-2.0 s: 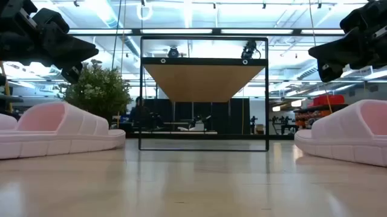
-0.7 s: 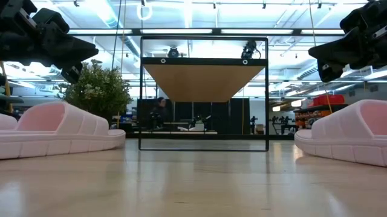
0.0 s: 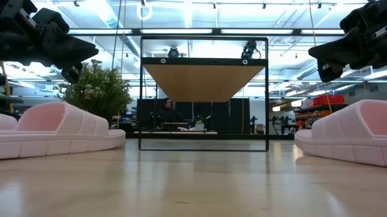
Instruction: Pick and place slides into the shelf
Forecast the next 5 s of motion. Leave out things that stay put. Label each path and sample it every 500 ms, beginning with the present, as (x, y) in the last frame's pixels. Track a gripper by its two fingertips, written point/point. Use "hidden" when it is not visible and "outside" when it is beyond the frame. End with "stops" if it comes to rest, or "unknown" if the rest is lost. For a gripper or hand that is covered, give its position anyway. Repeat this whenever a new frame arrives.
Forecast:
robot's left gripper: (96, 51)/(94, 47) (96, 51)/(93, 47) (96, 51)/(94, 47) (96, 51)/(94, 47) (96, 51)/(93, 47) (96, 51)/(94, 47) (96, 50)/(94, 47) (96, 43)/(94, 39) (97, 44)/(94, 39) (97, 48)/(94, 42) (97, 48)/(94, 42)
robot's right gripper: (311, 53)/(310, 53) (311, 53)/(310, 53) (311, 53)/(310, 53) (311, 53)/(310, 53) (309, 29)/(308, 31) (310, 8)/(309, 10) (289, 18)/(288, 23) (275, 17)/(276, 24) (301, 45)/(305, 55) (333, 74)/(335, 83) (332, 77)/(334, 87)

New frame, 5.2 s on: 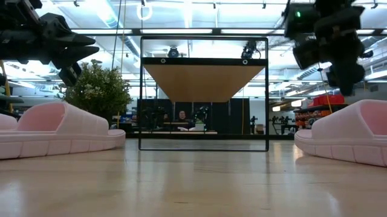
robot's right gripper: (345, 86)/(347, 96) (364, 106)/(363, 116) (368, 115)/(366, 125) (330, 110)/(329, 121) (351, 121)/(356, 131) (360, 93)/(363, 107) outside outside outside outside outside

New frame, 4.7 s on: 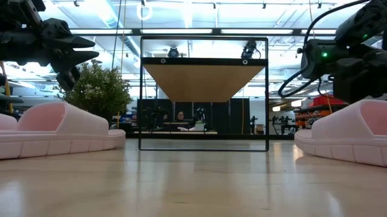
pink slide sandal: hidden hidden hidden (385, 68) (355, 50) (290, 33) (243, 27) (221, 27) (231, 32) (229, 36) (229, 37)
pink slide sandal: (354, 134) (354, 134) (354, 134) (354, 134) (342, 135) stops
robot's left gripper: (97, 54)/(93, 45) (97, 54)/(93, 45) (97, 53)/(93, 45) (96, 53)/(93, 45) (96, 53)/(93, 46) (97, 53)/(93, 45) (96, 53)/(93, 45) (96, 53)/(93, 45) (97, 53)/(93, 45) (97, 53)/(93, 45) (93, 20)/(91, 16)
robot's right gripper: outside outside outside outside (362, 15)/(362, 15) (296, 8)/(296, 8) (238, 6)/(238, 7) (229, 7)/(230, 8) (249, 10)/(250, 10) (243, 19)/(244, 20) (243, 19)/(243, 20)

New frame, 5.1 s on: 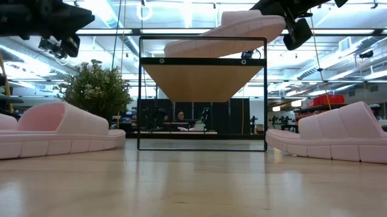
pink slide sandal: (229, 37) (225, 41) (224, 45) (226, 47) (224, 46) (225, 45) (225, 47) (225, 47) (224, 47) (221, 48) (219, 50)
robot's left gripper: (92, 16)/(90, 12) outside outside stops
robot's right gripper: (243, 19)/(243, 20) (240, 23)/(240, 23) (241, 31)/(241, 31) (244, 37)/(244, 38) (242, 34)/(243, 35) (245, 36)/(245, 37) (245, 39)/(245, 39) (243, 37)/(243, 38) (246, 40)/(246, 41) (245, 44)/(249, 51) (246, 38)/(255, 52)

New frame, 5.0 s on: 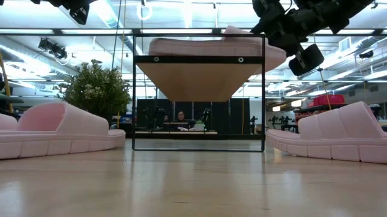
robot's left gripper: outside outside outside (100, 9)/(98, 6) (87, 35)/(85, 31) (57, 44)/(52, 38) (41, 37)/(40, 35) (46, 54)/(45, 54) (32, 86)/(31, 86) (53, 72)/(49, 72) (56, 78)/(41, 76)
robot's right gripper: (246, 38)/(255, 52) (257, 28)/(266, 43) (291, 19)/(300, 34) (316, 35)/(327, 50) (316, 38)/(325, 54) (314, 41)/(323, 56) (313, 42)/(321, 57) (319, 40)/(324, 56) (320, 40)/(323, 56) (316, 44)/(320, 59) (316, 44)/(320, 59)

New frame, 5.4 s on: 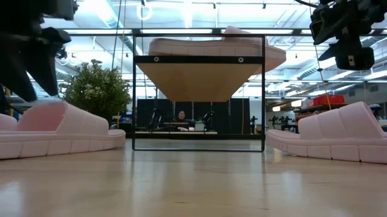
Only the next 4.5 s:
pink slide sandal: (58, 133) (58, 133) (52, 125) (48, 60) hidden hidden hidden (197, 5) (201, 21) (207, 34)
robot's left gripper: (54, 95)/(34, 102) (60, 118)/(43, 131) (66, 119)/(65, 121) (48, 57)/(48, 57) outside outside outside outside (218, 17)/(218, 18) (229, 27)/(229, 27)
robot's right gripper: (316, 44)/(320, 59) (315, 44)/(320, 59) (314, 46)/(319, 59) (315, 47)/(319, 58) (311, 37)/(313, 49) (295, 13)/(295, 26) outside/(290, 10) outside/(288, 6) outside outside

